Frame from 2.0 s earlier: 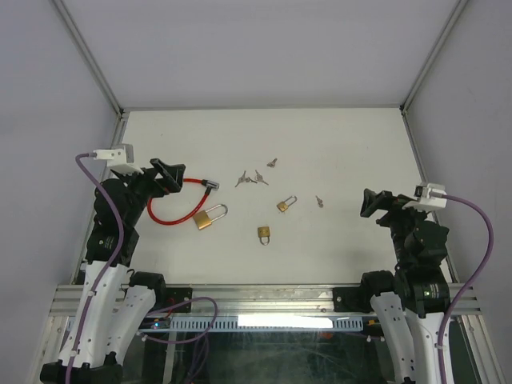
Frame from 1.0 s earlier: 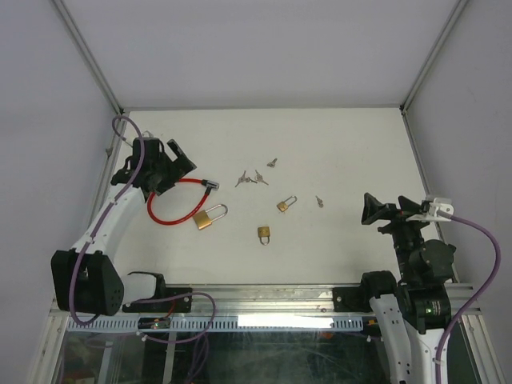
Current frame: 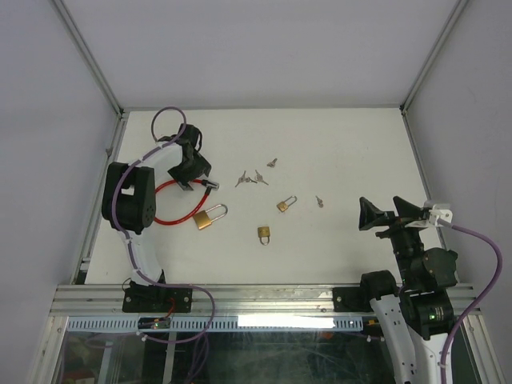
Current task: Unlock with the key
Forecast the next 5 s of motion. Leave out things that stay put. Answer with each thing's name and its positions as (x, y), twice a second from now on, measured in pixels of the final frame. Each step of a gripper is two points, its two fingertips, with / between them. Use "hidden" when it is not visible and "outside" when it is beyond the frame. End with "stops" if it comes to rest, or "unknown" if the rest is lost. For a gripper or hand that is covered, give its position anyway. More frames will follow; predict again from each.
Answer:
red cable lock: (182, 199) (183, 199) (203, 189) (222, 191) (226, 193) stops
robot's left gripper: (192, 189)/(206, 177) (201, 186)/(207, 182) (223, 188)/(227, 187) (246, 198)/(252, 198) (240, 190)/(262, 187) (205, 174)/(231, 166) (179, 165)/(208, 160) (172, 171)/(201, 165) (175, 172)/(203, 167) (177, 174)/(205, 169) (181, 176)/(208, 171)
robot's right gripper: (362, 197)/(393, 196) (361, 197)/(393, 196) (361, 197)/(393, 196) (361, 197)/(392, 196) (346, 193)/(375, 191) (322, 189)/(347, 187) (297, 172)/(321, 175) (271, 162)/(291, 164) (268, 160)/(281, 161) (270, 161)/(279, 162) (280, 169)/(284, 169)

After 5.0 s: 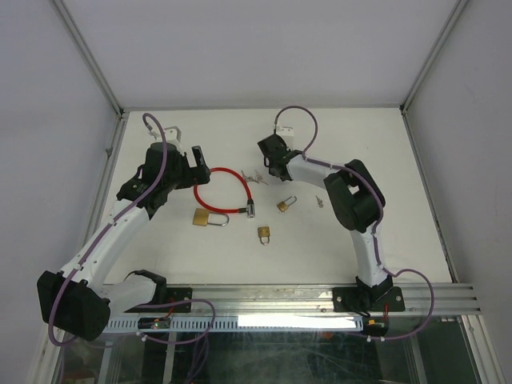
small silver keys on a ring: hidden hidden hidden hidden (262, 192) (256, 193) (255, 192) (254, 191) (252, 189) stops
robot's left gripper: (181, 176)/(209, 171) (183, 176)/(210, 172) (194, 178)/(219, 172) (216, 182)/(233, 173) (241, 185)/(253, 178) (251, 184)/(258, 180) (255, 183)/(257, 182) (256, 182)/(256, 182) (251, 177)/(251, 177) stops
robot's right gripper: (280, 169)/(283, 169) (289, 180)/(293, 180) (288, 186)/(291, 185) (278, 182)/(281, 180) (260, 195)/(263, 192) (255, 195)/(258, 192) (254, 194)/(257, 192) (252, 195)/(257, 191) (252, 200)/(269, 186) (257, 199)/(275, 184) (254, 190)/(271, 183)

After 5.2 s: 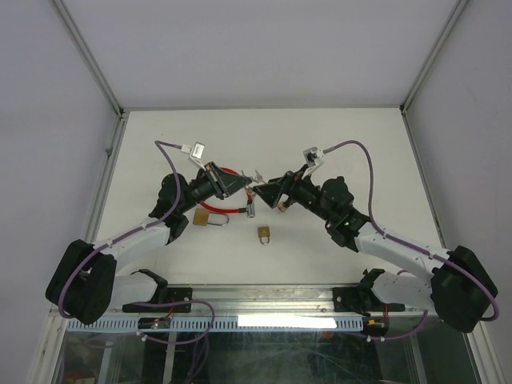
small silver keys on a ring: (250, 188) (250, 188) (250, 187) (250, 188) (253, 192) (263, 196) (275, 199) (281, 201) (286, 203) (286, 205) (282, 209)
robot's left gripper: (250, 178)/(250, 178) (252, 177)/(252, 177) (252, 177)/(252, 177) (251, 176)/(251, 176) (246, 178)/(249, 177) (235, 180)/(249, 175) (230, 197)/(251, 190) (230, 202)/(256, 197) (236, 201)/(259, 200) (240, 202)/(258, 203) (245, 204)/(256, 205)
robot's right gripper: (253, 188)/(268, 181) (252, 190)/(261, 184) (249, 190)/(253, 187) (249, 188)/(249, 188) (252, 190)/(252, 190) (266, 190)/(266, 190) (275, 194)/(275, 194) (284, 200)/(284, 200) (288, 203)/(288, 203) stops

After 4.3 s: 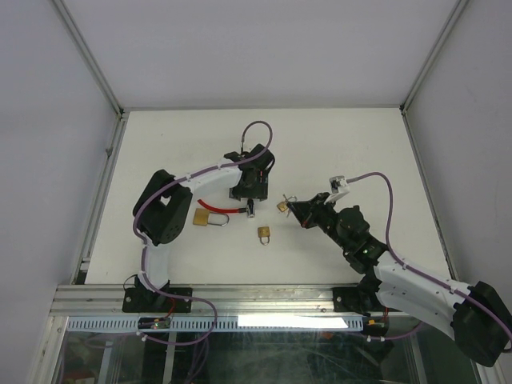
red cable lock: (226, 193) (226, 191) (227, 189) (228, 187) (231, 186) (235, 184) (238, 182) stops
small silver keys on a ring: (287, 204) (283, 208) (280, 211) (276, 215) (273, 213) (270, 212) stops
robot's left gripper: (240, 199)/(259, 200) (242, 204)/(258, 205) (249, 204)/(253, 204) (250, 195)/(255, 194) (258, 185)/(262, 183) stops
robot's right gripper: (289, 203)/(289, 203) (289, 204)/(289, 204) (287, 206)/(287, 206) (277, 214)/(277, 214) (269, 214)/(269, 214) (269, 210)/(269, 210) stops

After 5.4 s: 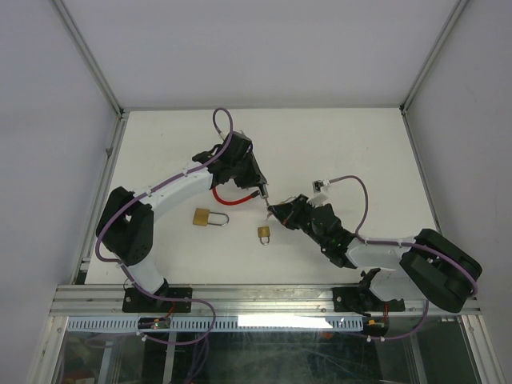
red cable lock: (239, 181) (240, 180) (241, 180) (241, 181) (241, 178) (248, 166) (242, 165) (241, 170) stops
small silver keys on a ring: (268, 209) (270, 206) (270, 206) (271, 206) (271, 201) (272, 188) (272, 187) (270, 190) (269, 190) (269, 187) (267, 192)
robot's left gripper: (261, 183)/(265, 181) (262, 182)/(266, 180) (262, 182)/(266, 180) (263, 184)/(267, 182) (266, 182)/(270, 179) (267, 166)/(271, 163) (259, 165)/(262, 163) (259, 174)/(262, 171) (259, 173)/(262, 170) (259, 170)/(262, 167) (254, 172)/(257, 169)
robot's right gripper: (270, 207)/(270, 207) (271, 204)/(271, 204) (271, 205)/(271, 205) (272, 204)/(272, 204) (273, 198)/(273, 198) (274, 181)/(274, 181) (274, 177)/(274, 177) (267, 189)/(267, 189) (268, 185)/(268, 185) (268, 179)/(268, 179) (265, 184)/(265, 184)

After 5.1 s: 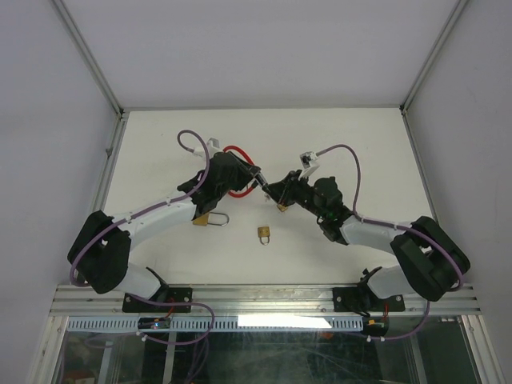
small silver keys on a ring: (266, 194) (270, 196) (274, 198) (274, 200) (274, 200) (272, 198) (271, 196) (269, 195) stops
robot's left gripper: (256, 173)/(259, 170) (261, 177)/(264, 174) (263, 179)/(266, 176) (263, 180)/(266, 176) (263, 180)/(266, 177) (262, 178)/(264, 175) (261, 177)/(264, 174) (261, 179)/(267, 171) (260, 178)/(266, 170) (260, 180)/(265, 173) (260, 178)/(263, 174)
robot's right gripper: (263, 186)/(266, 185) (268, 187)/(272, 186) (272, 189)/(278, 187) (274, 195)/(277, 194) (274, 196)/(274, 196) (271, 192)/(271, 192) (271, 191)/(271, 191) (269, 190)/(269, 190) stops

